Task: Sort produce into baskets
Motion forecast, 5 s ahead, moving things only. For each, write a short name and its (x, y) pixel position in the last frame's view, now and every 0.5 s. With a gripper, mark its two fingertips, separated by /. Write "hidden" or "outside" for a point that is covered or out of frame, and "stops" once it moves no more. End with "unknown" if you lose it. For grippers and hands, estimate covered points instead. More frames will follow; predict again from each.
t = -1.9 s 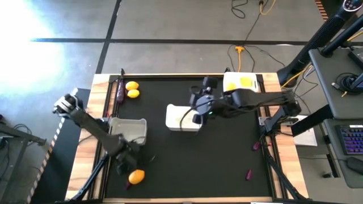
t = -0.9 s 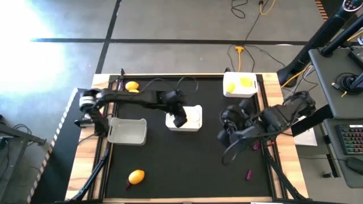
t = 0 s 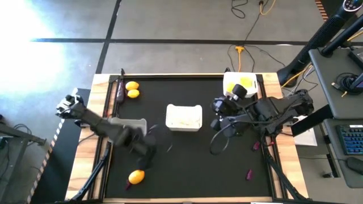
orange mango: (136, 177) (137, 176) (137, 176) hidden hidden (168, 79) (175, 89) (176, 92) stops
left gripper: (150, 162)/(139, 165) (145, 167)/(135, 174) (142, 172)/(132, 180) (147, 165)/(139, 172) (159, 129)/(155, 139) (164, 85)/(169, 92) (171, 86)/(179, 92) (170, 86)/(180, 92) (157, 75)/(166, 83) (138, 81)/(146, 89) (132, 83)/(141, 89)
right gripper: (216, 116)/(219, 121) (211, 115)/(215, 121) (207, 114)/(210, 120) (203, 112)/(207, 118) (204, 112)/(208, 118) (205, 113)/(208, 119) (205, 114)/(209, 120) (204, 112)/(207, 119) (195, 99)/(195, 108) (181, 89)/(178, 99) (179, 90)/(177, 99)

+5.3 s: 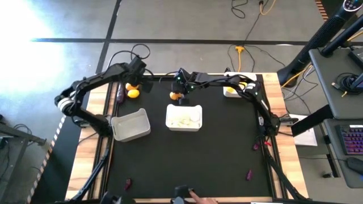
orange mango: (176, 95) (188, 80) (199, 66) (220, 77) (236, 87) (240, 87) stops
orange mango: (132, 86) (131, 86) (131, 86) (143, 86) (155, 87) (159, 90) (159, 90) (161, 88) (173, 83) (187, 80) (195, 81)
left gripper: (128, 83)/(138, 88) (128, 83)/(137, 88) (127, 83)/(136, 87) (139, 82)/(148, 86) (154, 78)/(163, 82) (160, 75)/(170, 80) (154, 80)/(163, 85) (152, 84)/(161, 91) (168, 80)/(176, 87) (174, 76)/(182, 82) (163, 73)/(171, 80)
right gripper: (178, 90)/(176, 100) (189, 76)/(186, 86) (201, 62)/(197, 71) (222, 72)/(218, 81) (238, 82)/(233, 91) (241, 79)/(236, 87) (241, 70)/(235, 77) (240, 63)/(233, 71) (222, 72)/(216, 81) (204, 78)/(199, 87) (197, 77)/(192, 86)

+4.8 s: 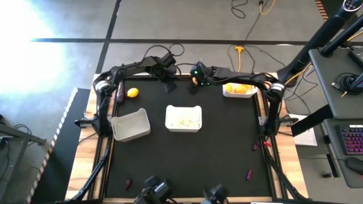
orange mango: (196, 80) (194, 81) (194, 82) (202, 87) (214, 77) (225, 81) (233, 93) (242, 105) (254, 111) (251, 112) (251, 112)
yellow lemon: (133, 93) (133, 93) (133, 93) (133, 93) (132, 93) (132, 92) (132, 92) (132, 91) (133, 92) (162, 78) (184, 84)
left gripper: (170, 74)/(179, 81) (152, 71)/(161, 79) (130, 83)/(140, 90) (128, 89)/(137, 95) (128, 90)/(137, 95) (128, 90)/(137, 95) (128, 89)/(137, 94) (128, 88)/(137, 93) (130, 89)/(137, 94) (159, 75)/(164, 80) (181, 82)/(187, 87)
right gripper: (197, 76)/(193, 86) (196, 77)/(191, 86) (196, 78)/(191, 86) (203, 82)/(197, 91) (216, 73)/(211, 82) (225, 71)/(220, 80) (232, 75)/(226, 83) (239, 79)/(233, 87) (242, 70)/(235, 78) (237, 79)/(230, 87) (247, 98)/(241, 106)

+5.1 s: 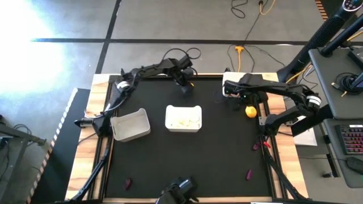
orange mango: (251, 112) (253, 112) (251, 112) (242, 96) (235, 81) (233, 83) (233, 83) (233, 83) (233, 83) hidden hidden
left gripper: (185, 83)/(192, 88) (184, 86)/(191, 91) (182, 75)/(191, 79) (174, 62)/(182, 67) (164, 53)/(171, 60) (153, 62)/(159, 71) (151, 69)/(148, 81) (141, 83)/(143, 93) (131, 89)/(135, 99) (125, 92)/(131, 100) (120, 93)/(129, 99)
right gripper: (249, 101)/(243, 109) (253, 106)/(247, 114) (252, 107)/(247, 115) (244, 92)/(240, 100) (237, 76)/(231, 83) (235, 73)/(226, 79) (195, 79)/(190, 88) (188, 84)/(185, 94) (185, 86)/(183, 95) (196, 84)/(194, 92) (217, 80)/(214, 87)

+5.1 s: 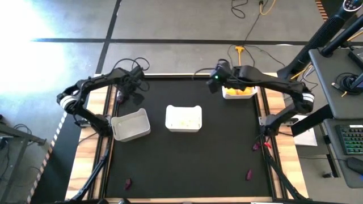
large purple eggplant: (120, 92) (120, 92) (120, 92) (120, 92) hidden hidden hidden hidden (132, 126) stops
small dark eggplant: hidden hidden hidden (126, 94) hidden hidden hidden (135, 90) stops
left gripper: (119, 93)/(129, 99) (118, 93)/(128, 98) (117, 93)/(127, 97) (117, 94)/(126, 96) (118, 94)/(126, 96) (120, 99)/(127, 102) (123, 111)/(129, 115) (125, 121)/(131, 127) (127, 120)/(134, 127) (132, 96)/(141, 101) (133, 84)/(142, 88)
right gripper: (221, 79)/(218, 86) (227, 77)/(222, 84) (232, 75)/(227, 82) (237, 76)/(232, 82) (240, 79)/(237, 85) (239, 80)/(236, 85) (237, 79)/(234, 83) (235, 79)/(233, 83) (235, 79)/(233, 83) (235, 79)/(232, 83) (233, 77)/(230, 81)

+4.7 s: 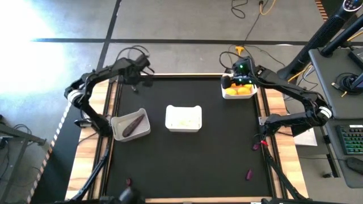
small dark eggplant: (135, 90) (135, 90) (137, 91) (139, 91) (139, 92) (140, 92) hidden hidden hidden hidden (126, 125)
left gripper: (135, 81)/(144, 85) (131, 87)/(141, 89) (132, 86)/(143, 87) (135, 86)/(144, 87) (136, 88)/(143, 90) (137, 91)/(143, 92) (143, 95)/(146, 98) (135, 116)/(137, 119) (129, 120)/(133, 126) (133, 142)/(128, 148) (127, 176)/(117, 179)
right gripper: (235, 80)/(232, 84) (232, 75)/(229, 79) (226, 69)/(223, 73) (223, 69)/(220, 73) (222, 72)/(220, 76) (222, 76)/(220, 80) (221, 79)/(219, 83) (209, 88)/(208, 91) (205, 120)/(207, 124) (200, 130)/(202, 133) (197, 130)/(199, 133)

